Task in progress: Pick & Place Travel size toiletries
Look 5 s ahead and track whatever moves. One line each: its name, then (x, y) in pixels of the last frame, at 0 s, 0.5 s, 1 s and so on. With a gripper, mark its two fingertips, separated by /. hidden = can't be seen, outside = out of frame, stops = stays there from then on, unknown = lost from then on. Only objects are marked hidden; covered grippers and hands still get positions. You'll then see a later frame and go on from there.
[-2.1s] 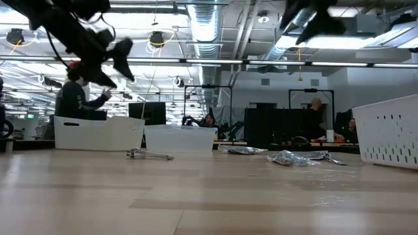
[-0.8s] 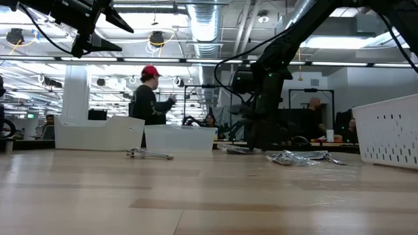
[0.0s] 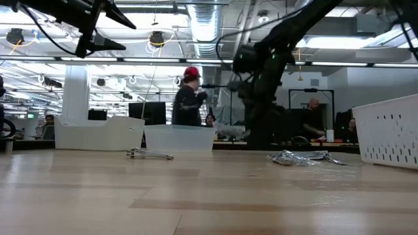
clear plastic packet with dark item: (231, 131) (214, 87) (194, 68) (192, 64) (190, 63) (181, 57) (148, 64) (114, 89) hidden hidden hidden
robot's left gripper: (126, 48)/(135, 29) (154, 56)/(163, 30) (173, 70)/(183, 43) (183, 78)/(193, 50) (189, 62)/(190, 59) (188, 56)/(188, 54) (141, 57)/(142, 56) (110, 89)/(112, 89) (102, 99)/(109, 99) (97, 97)/(119, 94) (110, 41)/(122, 29)
robot's right gripper: (248, 132)/(248, 132) (229, 89)/(229, 89) (211, 70)/(211, 70) (209, 68)/(209, 68) (207, 65)/(207, 65) (211, 56)/(212, 59) (232, 2)/(235, 15) (237, 7)/(241, 19) (236, 29)/(244, 46) (272, 81)/(279, 90) (313, 123)/(303, 126)

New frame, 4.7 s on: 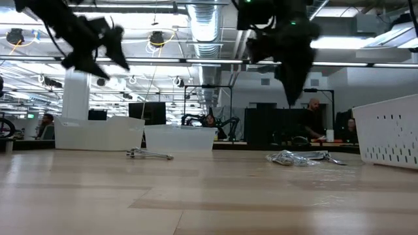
silver foil packet: (319, 157) (319, 157) (319, 157) (320, 157) (278, 117) (203, 75) hidden hidden hidden hidden hidden
robot's left gripper: (110, 79)/(128, 72) (103, 33)/(110, 22) (101, 35)/(101, 35) (106, 48)/(106, 48) (112, 55)/(112, 55) stops
robot's right gripper: (295, 98)/(292, 105) (313, 139)/(304, 140) (303, 162)/(297, 158) (301, 159)/(300, 159) (268, 111)/(268, 111) (202, 66)/(202, 66) (180, 86)/(180, 86) (180, 95)/(181, 95) (189, 88)/(198, 92) (235, 82)/(247, 87) (276, 110)/(294, 114)

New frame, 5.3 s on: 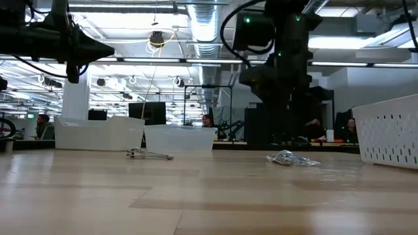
slim plastic-wrapped toiletry: (298, 159) (301, 159) (303, 159) (298, 157) (294, 156) (293, 157) (293, 158) (303, 160) (278, 146) (227, 102) (197, 83)
robot's right gripper: (277, 134)/(295, 137) (283, 148)/(300, 149) (289, 160)/(305, 160) (283, 158)/(290, 158) (277, 154)/(277, 154) (265, 129)/(279, 131) (276, 147)/(293, 149) (290, 162)/(301, 163) (289, 161)/(291, 162) (223, 105)/(225, 106) (192, 69)/(194, 71)

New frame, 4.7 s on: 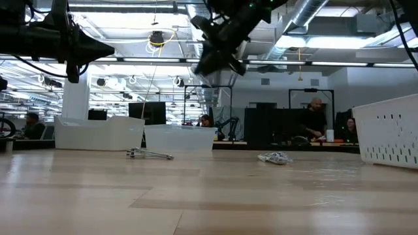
slim plastic-wrapped toiletry: (201, 76) (195, 88) (182, 109) hidden hidden hidden hidden hidden hidden hidden hidden
crinkled plastic toiletry packet: (275, 158) (275, 158) (275, 158) (275, 158) (275, 158) (275, 158) (274, 158) (274, 157) (264, 148) (241, 125) (213, 94)
robot's right gripper: (200, 78)/(201, 79) (192, 81)/(193, 82) (180, 104)/(182, 105) (183, 108)/(192, 112) (199, 71)/(211, 78) (243, 89)/(257, 97) (247, 138)/(271, 144) (256, 156)/(274, 158) (273, 167)/(278, 168) (242, 138)/(243, 139) (203, 89)/(203, 89)

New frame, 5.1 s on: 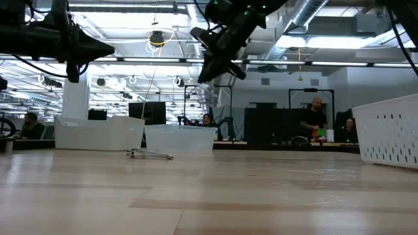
crinkled plastic toiletry packet: (206, 87) (202, 83) (187, 96) (184, 111) (187, 113) hidden hidden hidden hidden hidden hidden
robot's left gripper: (115, 52)/(115, 52) (115, 52)/(115, 52) (115, 52)/(115, 52) (115, 52)/(115, 52) (115, 52)/(115, 52) (115, 53)/(115, 50) (118, 47)/(114, 32) (158, 60)/(155, 49) (157, 121)/(150, 116) (150, 150)/(141, 150) (143, 164)/(139, 166)
robot's right gripper: (200, 84)/(200, 84) (198, 77)/(198, 77) (185, 91)/(185, 91) (180, 106)/(180, 106) (182, 108)/(184, 108) (178, 92)/(189, 100) outside outside outside outside outside

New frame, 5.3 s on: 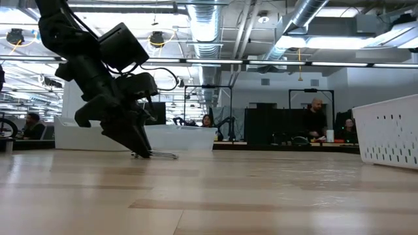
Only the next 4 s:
metal grooming tool: (154, 154) (162, 110) (171, 78) (171, 87) hidden hidden hidden hidden hidden
robot's left gripper: (143, 163)/(141, 163) (157, 122)/(156, 121) (166, 78)/(166, 77) (171, 83)/(172, 83) (170, 114)/(172, 113) (171, 118)/(176, 118) (162, 36)/(164, 34) (122, 36)/(122, 36) (119, 68)/(119, 68)
robot's right gripper: outside outside outside (343, 19)/(343, 19) (340, 23)/(340, 24) stops

